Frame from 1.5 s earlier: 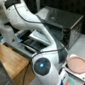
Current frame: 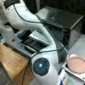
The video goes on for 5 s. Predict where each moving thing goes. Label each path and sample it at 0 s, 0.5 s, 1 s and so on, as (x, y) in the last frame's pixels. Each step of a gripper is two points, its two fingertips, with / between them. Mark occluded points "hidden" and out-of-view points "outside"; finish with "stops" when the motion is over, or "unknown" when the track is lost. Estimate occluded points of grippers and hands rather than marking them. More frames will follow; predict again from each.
gripper: outside outside outside outside/(63, 83) outside/(66, 75) (57, 78)/(67, 66) (55, 70)/(65, 59) (53, 64)/(62, 53) (50, 58)/(60, 48) (48, 49)/(57, 40) (45, 43)/(54, 35)

